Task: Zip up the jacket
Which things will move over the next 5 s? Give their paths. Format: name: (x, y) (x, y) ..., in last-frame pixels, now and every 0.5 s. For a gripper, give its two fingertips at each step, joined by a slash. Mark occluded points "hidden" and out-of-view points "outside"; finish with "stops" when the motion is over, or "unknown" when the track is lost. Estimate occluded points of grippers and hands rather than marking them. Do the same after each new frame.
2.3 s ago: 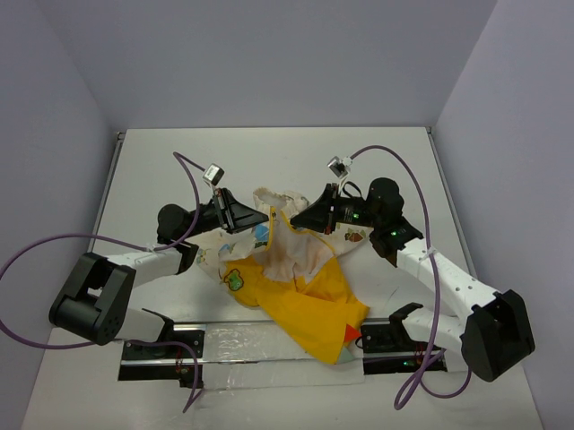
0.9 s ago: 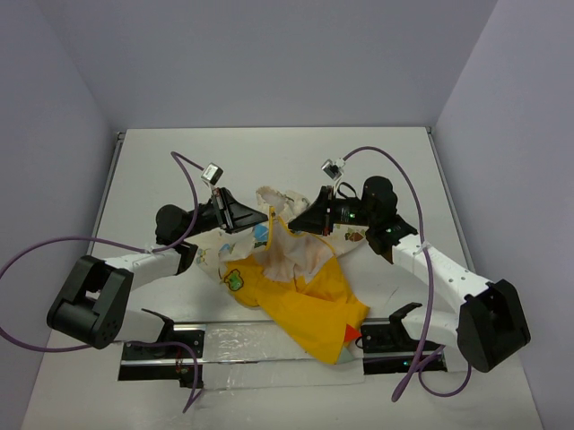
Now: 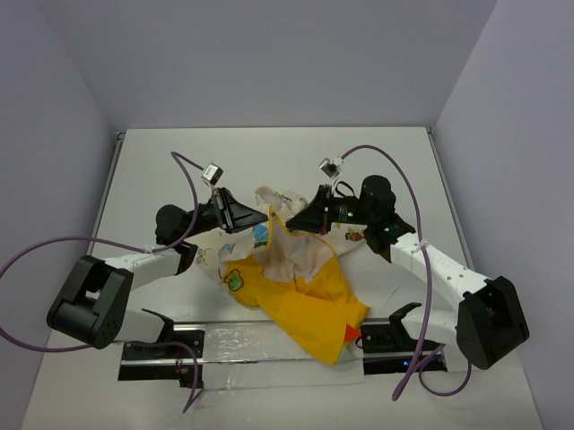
robot's left gripper: (267, 216)/(267, 216) (267, 216)/(267, 216) (267, 213)/(267, 213) (268, 213)/(268, 213) (270, 215)/(270, 215) (272, 216)/(272, 216) (273, 217)/(273, 217) (273, 217)/(273, 217) (273, 218)/(273, 218) (277, 228)/(271, 225) (264, 206)/(263, 218)
robot's right gripper: (286, 224)/(286, 224) (284, 220)/(284, 220) (278, 217)/(278, 217) (277, 215)/(277, 215) (278, 217)/(278, 217) (279, 217)/(279, 217) (280, 216)/(280, 216) stops

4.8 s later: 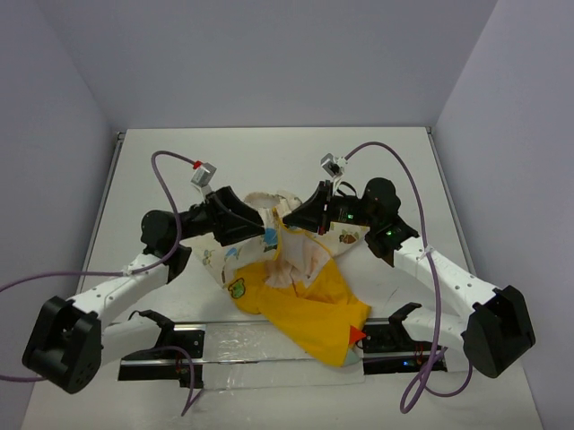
robot's left gripper: (270, 219)/(264, 228) (253, 190)/(261, 200) (275, 215)/(279, 219) (282, 219)/(288, 218) (282, 212)/(288, 212) (285, 208)/(289, 209) (280, 206)/(289, 208) (284, 206)/(291, 208) (285, 208)/(288, 210) (288, 210)/(289, 210) (286, 214)/(286, 214)
robot's right gripper: (283, 218)/(283, 218) (285, 214)/(285, 214) (289, 206)/(289, 206) stops

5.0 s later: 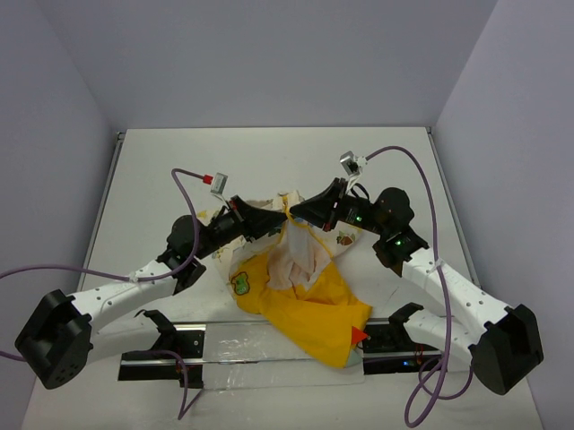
yellow and white patterned jacket: (293, 276) (293, 276) (293, 276) (294, 275) (298, 272) (307, 266) stops
robot's left gripper: (286, 215)/(286, 215) (288, 219)/(288, 219) (284, 220)/(284, 220) (287, 222)/(287, 222) (289, 222)/(289, 222) (294, 237)/(294, 237) (285, 219)/(285, 220) (289, 200)/(289, 202) (297, 202)/(296, 204) stops
robot's right gripper: (291, 207)/(291, 207) (291, 206)/(291, 206) (290, 206)/(290, 206) (289, 204)/(289, 204) (291, 199)/(291, 199) (305, 180)/(305, 180) (303, 187)/(303, 187) (302, 192)/(302, 192) stops

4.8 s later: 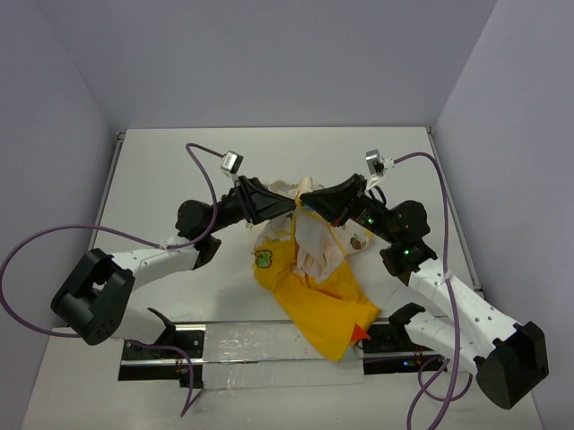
yellow and white patterned jacket: (310, 266) (309, 268) (309, 268) (309, 268) (309, 270) (309, 272) (307, 276) (305, 277) (303, 278) stops
robot's left gripper: (299, 202)/(294, 203) (296, 201)/(291, 203) (295, 197)/(290, 200) (291, 195)/(285, 199) (284, 199)/(285, 203) (268, 212)/(272, 218) (274, 234)/(277, 239) (284, 230)/(284, 233) (282, 227)/(280, 232) (258, 221)/(259, 229) (278, 230)/(281, 238)
robot's right gripper: (301, 194)/(301, 194) (301, 193)/(301, 193) (301, 193)/(301, 193) (301, 193)/(301, 193) (301, 196)/(301, 196) (291, 225)/(291, 225) (287, 221)/(287, 221) stops

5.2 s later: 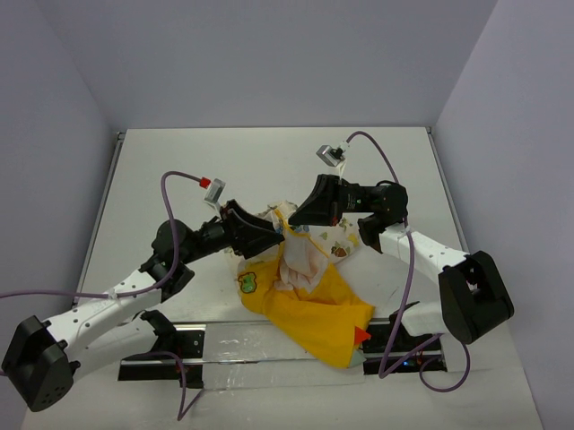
robot's left gripper: (280, 226)/(283, 235) (266, 217)/(271, 226) (266, 218)/(270, 227) (279, 229)/(284, 238) (280, 225)/(287, 234) (285, 223)/(290, 230) (281, 226)/(282, 230) stops

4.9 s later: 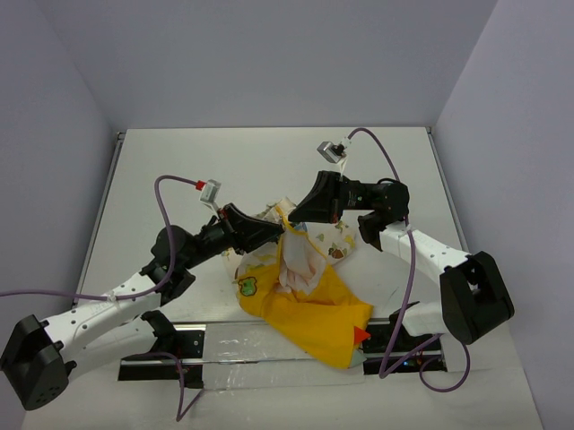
yellow and white patterned jacket: (300, 280) (300, 280) (300, 280) (301, 276) (306, 262) (307, 264) (306, 273) (306, 274) stops
robot's left gripper: (282, 226)/(282, 227) (285, 228)/(285, 228) (281, 226)/(281, 226) (283, 234)/(283, 234) (292, 250)/(292, 250) (277, 211)/(282, 216) (258, 175)/(272, 185) (281, 201)/(288, 216) (287, 204)/(292, 220) (293, 208)/(294, 214) (291, 212)/(291, 212)
robot's right gripper: (288, 216)/(288, 216) (289, 217)/(289, 217) (294, 212)/(294, 212) (290, 201)/(290, 201) (294, 183)/(294, 183) (298, 188)/(298, 188) (297, 214)/(297, 214) (300, 222)/(300, 222) stops

